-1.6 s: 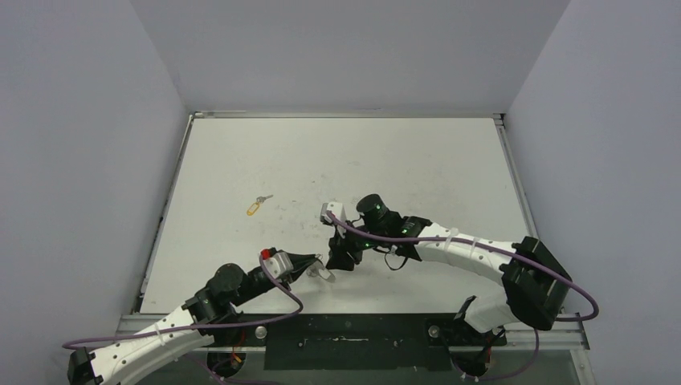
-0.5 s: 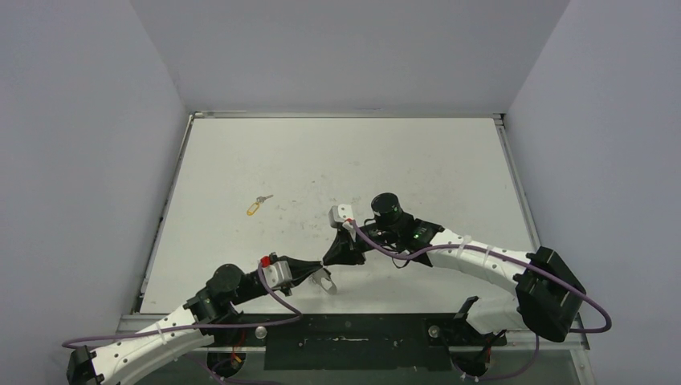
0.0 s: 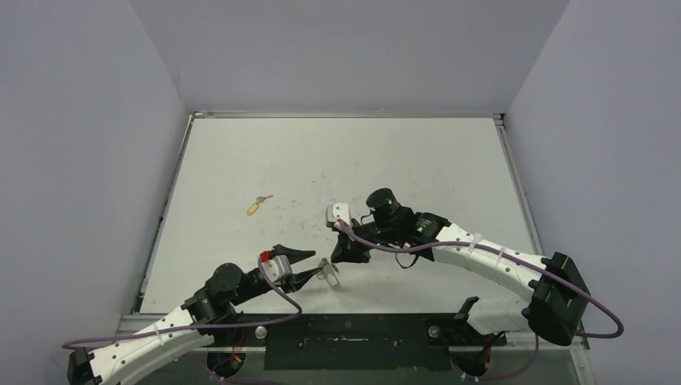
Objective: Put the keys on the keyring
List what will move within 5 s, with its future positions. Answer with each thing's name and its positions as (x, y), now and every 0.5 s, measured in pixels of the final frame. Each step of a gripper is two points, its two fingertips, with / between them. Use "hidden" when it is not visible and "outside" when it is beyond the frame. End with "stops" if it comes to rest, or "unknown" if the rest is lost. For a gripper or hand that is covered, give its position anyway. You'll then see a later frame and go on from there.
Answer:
metal keyring plate with rings: (330, 274) (330, 274) (330, 273) (330, 272) (328, 273) (326, 279) (323, 281) stops
robot's left gripper: (315, 252)/(322, 266) (315, 248)/(322, 263) (325, 253)/(327, 259) (329, 257)/(330, 260) (323, 260)/(324, 262) stops
robot's right gripper: (331, 260)/(331, 258) (329, 255)/(330, 253) (329, 259)/(330, 257) (331, 259)/(331, 256) (337, 260)/(338, 242) (329, 263)/(328, 251) (329, 262)/(329, 259) (326, 268)/(326, 266) (323, 271)/(323, 256) (327, 262)/(327, 252) (325, 265)/(324, 259)

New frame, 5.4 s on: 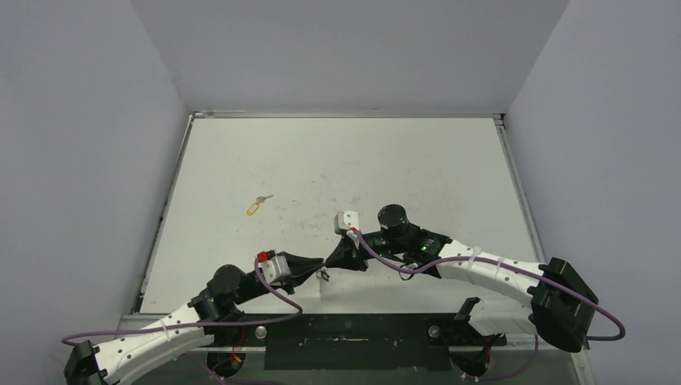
metal keyring plate with rings: (320, 283) (348, 289) stops
key with black tag: (325, 275) hidden hidden hidden hidden (371, 275) (371, 275) (371, 275) (371, 276) (371, 277) (368, 286)
robot's left gripper: (323, 258)/(325, 262) (309, 235)/(326, 260) (300, 252)/(318, 258) (304, 274)/(319, 275) (317, 273)/(331, 275) (304, 261)/(321, 261) (298, 257)/(313, 254) stops
robot's right gripper: (326, 263)/(326, 261) (347, 265)/(347, 263) (374, 267)/(383, 259) (382, 278)/(395, 275) (380, 286)/(393, 285) (341, 261)/(351, 255) (331, 273)/(336, 270) (334, 273)/(337, 271) (333, 277)/(335, 274) (332, 280)/(335, 277) (329, 285)/(330, 284)

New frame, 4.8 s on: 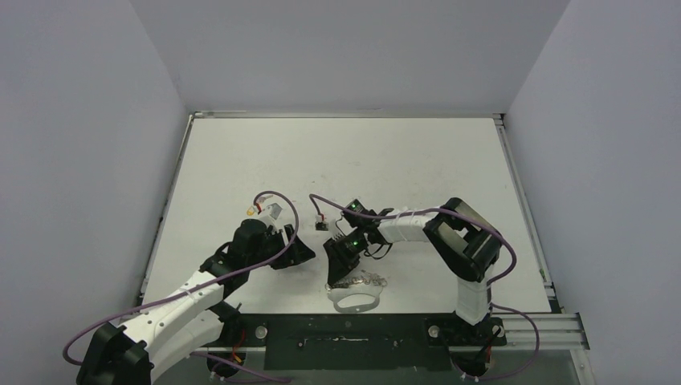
metal keyring plate with rings: (354, 295) (342, 291) (332, 284) (342, 260) (340, 272) (340, 264) (342, 249) (339, 255) (335, 259) stops
key with black tag: (371, 277) (362, 301) (355, 315) (369, 268) (366, 284) (358, 285) (350, 273) (345, 275) (355, 265) stops
robot's left gripper: (299, 256)/(313, 253) (298, 253)/(312, 251) (301, 249)/(313, 249) (319, 256)/(326, 258) (314, 250)/(326, 256) (305, 247)/(318, 254) (305, 229)/(319, 241) (305, 225)/(318, 240) (303, 225)/(316, 239) (311, 247)/(316, 254) (317, 248)/(323, 256)
robot's right gripper: (329, 283)/(332, 280) (332, 284)/(333, 283) (329, 256)/(330, 255) (324, 232)/(325, 230) (334, 247)/(335, 246) (337, 242)/(337, 240) (346, 228)/(346, 225) (335, 238)/(335, 235) (322, 253)/(322, 251) (326, 260)/(326, 258) (331, 249)/(332, 247)

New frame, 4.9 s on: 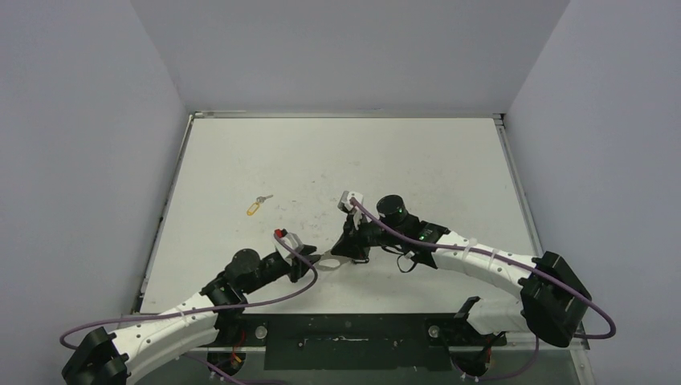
metal keyring plate with rings: (333, 262) (326, 267) (331, 261) (338, 257) (336, 267) (333, 283) (336, 287) (336, 288) (337, 287) (337, 283) (336, 281)
key with black tag: (360, 261) (347, 275) (341, 289) (341, 288) (337, 289) (335, 299) (337, 305) stops
robot's left gripper: (316, 248)/(321, 255) (308, 242)/(319, 255) (291, 231)/(311, 243) (315, 240)/(331, 253) (326, 240)/(337, 255) (327, 246)/(333, 262) (333, 254)/(336, 270) (337, 262)/(339, 271) (340, 260)/(341, 267) (338, 260)/(338, 262) (334, 259)/(335, 261)
robot's right gripper: (332, 251)/(332, 249) (328, 249)/(328, 247) (335, 240)/(336, 238) (346, 238)/(347, 236) (340, 243)/(340, 241) (341, 268)/(340, 266) (340, 265)/(339, 263) (339, 265)/(339, 263) (339, 266)/(338, 264) (339, 272)/(336, 241) (345, 265)/(346, 226)

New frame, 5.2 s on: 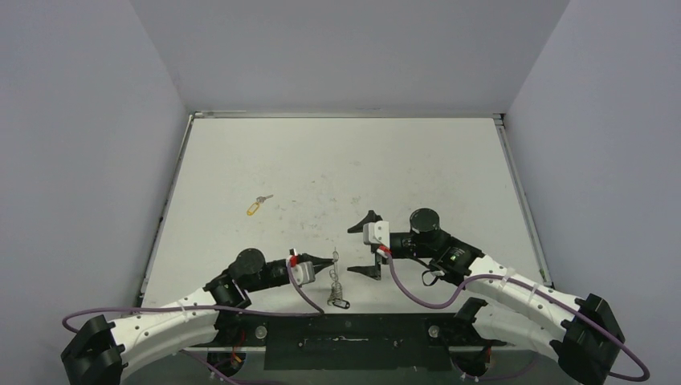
robot's right gripper: (347, 268)/(347, 231) (343, 269)/(340, 249) (332, 267)/(331, 262) (332, 263)/(332, 261) (332, 262)/(332, 260) (332, 263)/(332, 260) (332, 262)/(332, 259) (332, 261)/(332, 259) (332, 261)/(332, 259) (332, 261)/(332, 259) (336, 275)/(333, 244)

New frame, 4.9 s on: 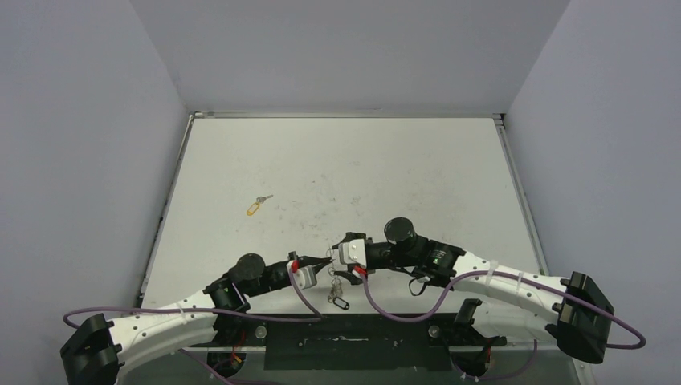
metal keyring plate with rings: (333, 280) (331, 278) (329, 277) (327, 275) (316, 256) (305, 255) (304, 256) (303, 258) (305, 260) (311, 263) (317, 265)
key with black tag: (339, 303) (339, 302) (337, 301) (336, 301) (328, 280) (317, 281) (313, 276) (311, 276) (312, 278) (315, 280) (319, 281)
key with yellow tag: (259, 204) (259, 204) (259, 204) (259, 204) (259, 204) (259, 204) (260, 205) (268, 210) (307, 220) (352, 231) (357, 238)
robot's left gripper: (331, 258)/(332, 260) (328, 259)/(329, 261) (326, 257)/(326, 260) (324, 257)/(325, 259) (311, 241)/(313, 243) (298, 237)/(299, 239) (296, 241)/(298, 243) (294, 243)/(296, 245) (295, 244)/(297, 247) (306, 248)/(307, 251) (321, 251)/(322, 254)
robot's right gripper: (334, 271)/(332, 248) (334, 263)/(339, 223) (334, 245)/(346, 208) (337, 218)/(359, 193) (315, 180)/(340, 169) (276, 192)/(289, 186) (245, 202)/(254, 196) (256, 202)/(261, 198) (297, 216)/(298, 215) (359, 234)/(365, 231) (364, 235)/(376, 230)

